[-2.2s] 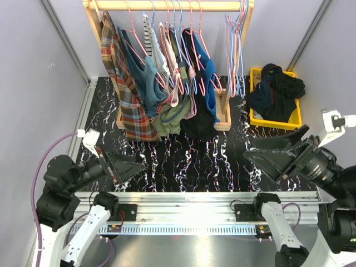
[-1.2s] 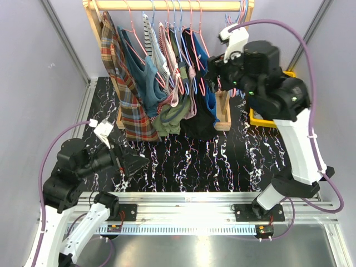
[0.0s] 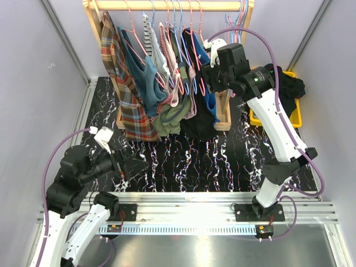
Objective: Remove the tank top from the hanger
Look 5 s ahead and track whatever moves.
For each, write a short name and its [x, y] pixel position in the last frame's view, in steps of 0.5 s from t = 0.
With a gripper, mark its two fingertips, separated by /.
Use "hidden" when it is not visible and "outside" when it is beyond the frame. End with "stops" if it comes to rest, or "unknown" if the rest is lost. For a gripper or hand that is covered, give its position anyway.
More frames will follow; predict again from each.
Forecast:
blue tank top: [206, 77] [206, 77] [206, 77] [206, 76] [215, 75] [233, 99] [243, 145] [229, 172] [215, 182] [216, 186] [216, 188]
pink hanger: [204, 51] [204, 51] [204, 51] [204, 49] [216, 44] [243, 75] [257, 122] [242, 145] [225, 155] [220, 158] [220, 158]
robot's left gripper: [136, 157]/[148, 163] [136, 158]/[148, 163] [136, 158]/[148, 163] [136, 158]/[148, 164] [133, 152]/[147, 157] [124, 144]/[140, 145] [144, 126]/[152, 137] [194, 137]/[204, 161] [191, 134]/[212, 156] [224, 131]/[248, 150] [225, 135]/[241, 147]
robot's right gripper: [208, 86]/[219, 81] [208, 84]/[217, 80] [209, 83]/[215, 80] [214, 81]/[214, 81] [229, 79]/[229, 79] [244, 123]/[244, 123] [274, 177]/[274, 177] [253, 192]/[253, 192] [241, 197]/[241, 197] [240, 198]/[240, 198] [242, 202]/[242, 202]

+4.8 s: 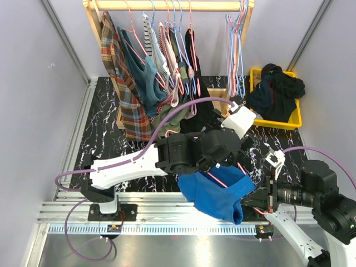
blue tank top: [216, 187] [216, 189] [214, 191] [211, 191] [212, 190] [212, 190] [212, 188] [211, 182] [203, 183] [201, 187] [201, 189]
pink hanger: [220, 158] [219, 159] [214, 161] [204, 161] [203, 155] [207, 155] [202, 152] [185, 147] [185, 152] [191, 154] [172, 169]
robot's left gripper: [220, 126]/[241, 143] [237, 144]/[237, 144] [230, 145]/[231, 145] [211, 139]/[212, 140] [222, 127]/[223, 127] [221, 132]/[222, 132] [213, 130]/[214, 130] [183, 124]/[185, 124] [181, 126]/[182, 126] [198, 122]/[199, 122] [176, 146]/[177, 146]
robot's right gripper: [241, 200]/[241, 200] [244, 207]/[244, 207] [240, 201]/[249, 195] [249, 179]/[266, 181] [237, 178]/[248, 179] [239, 168]/[248, 170] [243, 167]/[243, 167] [251, 171]/[251, 171] [224, 171]/[224, 171] [219, 174]/[219, 174] [228, 160]/[242, 161]

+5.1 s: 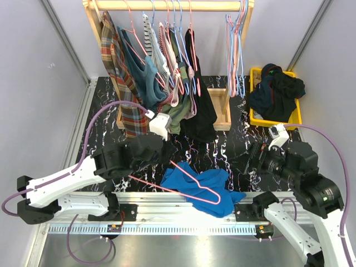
pink hanger: [170, 171] [171, 171] [179, 160] [183, 157] [185, 157] [186, 156] [186, 152] [198, 122] [245, 76] [227, 68] [220, 42]
robot's left gripper: [174, 148]/[175, 148] [177, 151]/[178, 151] [189, 142]/[190, 142] [191, 137]/[192, 138] [192, 136]/[193, 136] [193, 134]/[194, 135] [161, 128]/[182, 135] [126, 126]/[142, 130] [127, 130]/[144, 134] stops
robot's right gripper: [230, 160]/[245, 160] [221, 185]/[228, 178] [216, 191]/[221, 184] [215, 190]/[217, 188] [215, 190]/[216, 189] [215, 190]/[215, 190] [216, 189]/[216, 189] [224, 172]/[224, 172] [252, 136]/[252, 136] [234, 122]/[234, 122] [218, 93]/[218, 93]

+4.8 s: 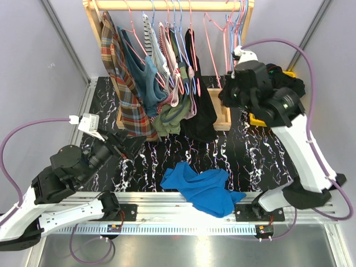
blue tank top: [201, 189] [201, 189] [201, 189] [201, 189] [201, 189] [202, 189] [207, 185] [239, 162] [268, 86] [282, 73] [271, 84]
pink hanger: [221, 45] [218, 38] [222, 46] [224, 49] stops
robot's left gripper: [129, 131]/[146, 135] [125, 134]/[142, 138] [125, 135]/[141, 139] [126, 135]/[142, 140] [131, 137]/[147, 142] [132, 139]/[148, 144] [131, 143]/[147, 147] [133, 145]/[149, 150] [136, 146]/[151, 152] [133, 147]/[148, 152] [133, 149]/[148, 153]
robot's right gripper: [222, 95]/[222, 95] [216, 83]/[216, 83] [219, 91]/[219, 91] [212, 105]/[234, 106] [204, 192]/[221, 186] [193, 188]/[212, 185] [204, 182]/[204, 182] [252, 148]/[252, 148] [287, 60]/[287, 60] [291, 52]/[291, 52] [267, 88]/[267, 89]

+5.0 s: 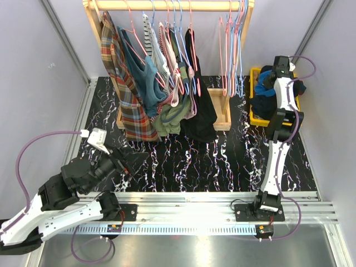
black tank top: [197, 95] [197, 95] [197, 95] [197, 95] [197, 95] [198, 94] [198, 94] [198, 94] [199, 94] [204, 89] [214, 112]
pink hanger: [194, 51] [194, 51] [194, 51] [194, 51] [194, 51] [195, 51] [196, 51] [197, 51] [199, 50] [212, 45] [226, 82]
robot's left gripper: [133, 149]/[148, 153] [129, 146]/[144, 151] [129, 146]/[144, 153] [129, 147]/[143, 153] [124, 148]/[137, 154] [122, 149]/[135, 155] [122, 149]/[134, 156] [121, 150]/[133, 156] [120, 150]/[133, 156] [121, 150]/[134, 156] [132, 139]/[148, 146]
robot's right gripper: [267, 88]/[267, 89] [302, 34]/[319, 49] [233, 79]/[250, 73] [191, 81]/[210, 77] [191, 75]/[207, 73] [195, 78]/[210, 76] [205, 74]/[221, 73] [198, 79]/[206, 78] [206, 82]/[207, 82] [217, 78]/[217, 78] [240, 128]/[240, 128]

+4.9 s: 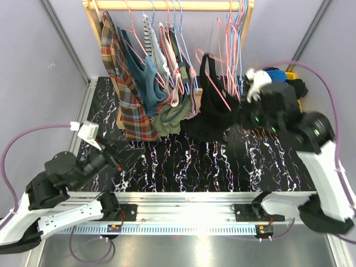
black tank top: [212, 108] [228, 132] [237, 149] [228, 150] [215, 142] [219, 153] [216, 169] [216, 178] [216, 179] [214, 180] [212, 176]
pink hanger: [223, 78] [246, 106] [256, 127] [246, 131] [237, 132] [244, 138] [234, 137] [218, 148] [214, 151] [208, 152] [189, 136]
robot's left gripper: [129, 141]/[145, 149] [174, 124]/[192, 138] [202, 123]/[222, 143] [214, 119]/[214, 119] [173, 71]/[173, 71] [163, 93]/[163, 93] [175, 156]/[189, 176] [188, 125]/[212, 144] [207, 118]/[225, 130] [223, 131]/[224, 131] [191, 114]/[192, 115]
robot's right gripper: [236, 117]/[236, 117] [271, 165]/[271, 165] [267, 177]/[267, 177] [263, 179]/[263, 179] [254, 182]/[254, 182] [259, 185]/[259, 185] [255, 182]/[255, 182] [237, 185]/[237, 185] [237, 188]/[237, 188] [238, 189]/[238, 189] [237, 169]/[254, 165]

